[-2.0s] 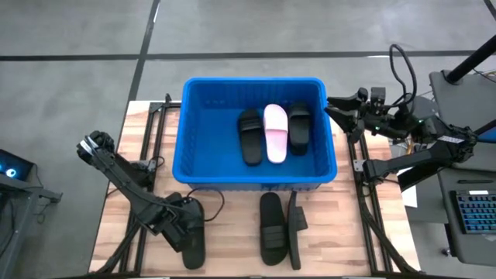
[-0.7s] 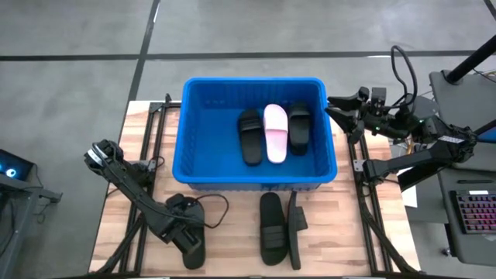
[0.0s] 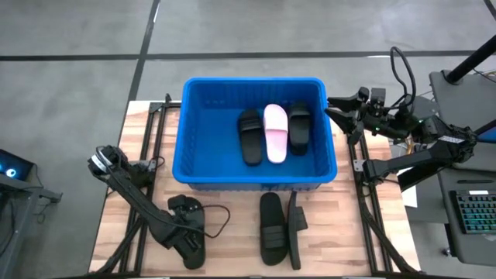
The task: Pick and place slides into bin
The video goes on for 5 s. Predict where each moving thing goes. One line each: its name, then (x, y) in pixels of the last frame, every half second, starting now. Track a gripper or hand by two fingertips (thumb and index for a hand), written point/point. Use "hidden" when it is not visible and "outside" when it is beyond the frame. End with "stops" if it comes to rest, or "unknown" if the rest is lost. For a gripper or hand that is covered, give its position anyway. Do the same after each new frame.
black slide sandal: (193, 234) (196, 235) (199, 236) (214, 212) (246, 160) (255, 135) (250, 131) stops
robot's left gripper: (188, 211)/(193, 231) (190, 214)/(193, 226) (191, 223)/(191, 223) (228, 191)/(228, 191) (256, 134)/(256, 134) (250, 106)/(250, 106) (247, 109)/(247, 109) (248, 110)/(248, 110) (250, 110)/(251, 111) (251, 106)/(255, 118) (254, 105)/(258, 122)
robot's right gripper: (325, 109)/(327, 99) (328, 108)/(330, 98) (329, 107)/(331, 98) (333, 106)/(335, 96) (348, 101)/(349, 92) stops

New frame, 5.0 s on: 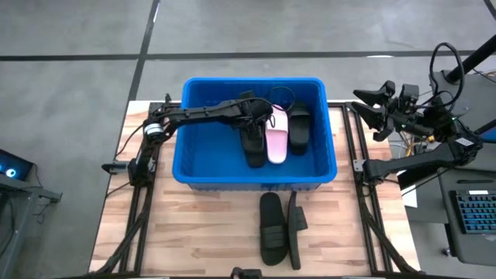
black slide sandal: (295, 229) (295, 229) (295, 229) (295, 229) (295, 229) (295, 229) (295, 229) (295, 229) (297, 231) (299, 233) (313, 229)
robot's left gripper: (254, 105)/(258, 122) (256, 103)/(259, 122) (276, 130)/(279, 154) (278, 168)/(282, 192) (271, 182)/(274, 203) (252, 182)/(253, 195) (243, 180)/(244, 189) stops
robot's right gripper: (351, 102)/(352, 92) (351, 103)/(352, 92) (349, 104)/(351, 93) (345, 112)/(347, 101) (335, 133)/(333, 122) (313, 187)/(308, 173) (316, 222)/(315, 208) (312, 243)/(314, 229) (306, 234)/(311, 223) (300, 225)/(303, 220) (309, 212)/(309, 212)

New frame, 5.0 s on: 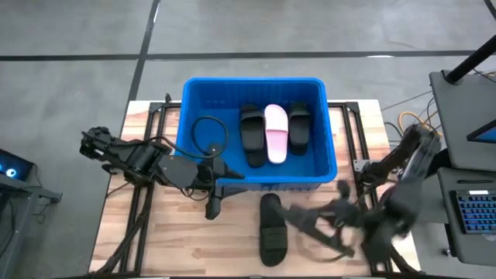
black slide sandal: (313, 229) (337, 147) (342, 120) (319, 117) (298, 133) (292, 131) (284, 129) (282, 124) (280, 119) (277, 113) (275, 102)
hand on the right: outside outside outside (57, 198)/(53, 208) (113, 81)/(107, 89) (174, 67)/(171, 78) (236, 42)/(233, 53) (315, 42)/(316, 50) (393, 41)/(399, 47) (472, 41)/(482, 44) outside
robot's left gripper: (245, 179)/(246, 189) (236, 123)/(240, 133) (242, 91)/(246, 100) (245, 89)/(249, 98) (245, 99)/(248, 109) (248, 101)/(250, 121) (251, 109)/(250, 128) (255, 105)/(254, 121) (255, 112)/(255, 114) (248, 108)/(248, 110) (240, 101)/(240, 103)
robot's right gripper: (309, 212)/(309, 212) (342, 134)/(342, 134) (346, 105)/(346, 105) (324, 103)/(324, 103) (299, 117)/(299, 117) (290, 116)/(290, 116) (282, 113)/(282, 113) (280, 112)/(280, 112) (278, 110)/(279, 109) (293, 100)/(297, 91) (321, 111)/(321, 96)

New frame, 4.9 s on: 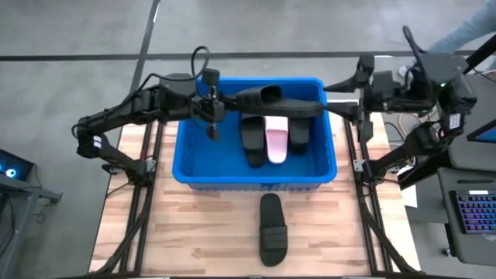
black slide sandal: (275, 103) (275, 99) (276, 96) (274, 93) (266, 95) (256, 107) (247, 120) (245, 122) (245, 121) (245, 119) (239, 115)
robot's left gripper: (241, 102)/(241, 104) (237, 98)/(237, 100) (239, 94)/(239, 96) (240, 93)/(240, 96) (228, 79)/(233, 99) (217, 85)/(223, 103) (225, 100)/(229, 118) (234, 104)/(238, 121) (237, 100)/(240, 114) (240, 97)/(240, 98) (234, 91)/(234, 91)
robot's right gripper: (321, 106)/(321, 91) (317, 119)/(316, 100) (312, 114)/(313, 95) (304, 108)/(304, 101) (289, 107)/(289, 103) (265, 121)/(265, 117) (253, 133)/(252, 130) (250, 136)/(249, 134) (251, 136)/(250, 134) (250, 136)/(249, 134) (261, 125)/(261, 111)

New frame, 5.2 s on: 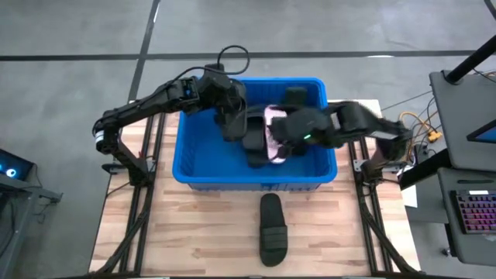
black slide sandal: (235, 114) (235, 123) (227, 126) (225, 129) (225, 133) stops
robot's left gripper: (232, 90)/(232, 90) (236, 104)/(236, 104) (226, 109)/(226, 109) (226, 112)/(226, 112) (228, 118)/(228, 118) (229, 119)/(229, 121) (230, 111)/(231, 124) (227, 105)/(230, 122) (225, 106)/(232, 126) (234, 165)/(227, 181) (257, 210)/(256, 225)
robot's right gripper: (268, 124)/(270, 109) (292, 121)/(293, 107) (301, 125)/(300, 112) (302, 124)/(301, 116) (302, 124)/(301, 117) (308, 120)/(307, 115) (309, 120)/(308, 114) (310, 119)/(309, 114) (287, 127)/(286, 122) (282, 137)/(282, 133) (308, 146)/(308, 142)

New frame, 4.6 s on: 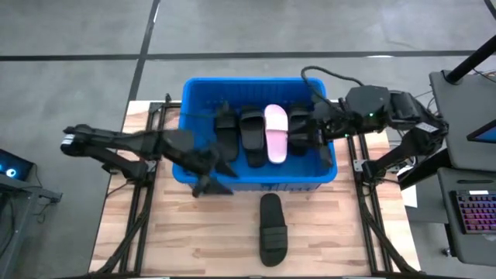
black slide sandal: (273, 229) (273, 229) (273, 229) (273, 229) (273, 229) (273, 223) (275, 215) (271, 179) (261, 135) (245, 108) (236, 87)
robot's left gripper: (237, 177)/(232, 192) (264, 214)/(263, 230) (271, 222)/(271, 238) (267, 225)/(267, 241) (268, 232)/(268, 241) (265, 237)/(265, 237) (270, 220)/(270, 220) (268, 205)/(268, 205) (267, 150)/(267, 150) (255, 123)/(255, 123) (242, 104)/(242, 104)
robot's right gripper: (287, 139)/(287, 134) (311, 146)/(311, 142) (322, 142)/(321, 138) (323, 141)/(323, 137) (323, 141)/(322, 137) (323, 141)/(322, 137) (323, 140)/(322, 136) (322, 137)/(321, 134) (323, 120)/(323, 117) (308, 122)/(308, 105) (298, 87)/(302, 70)

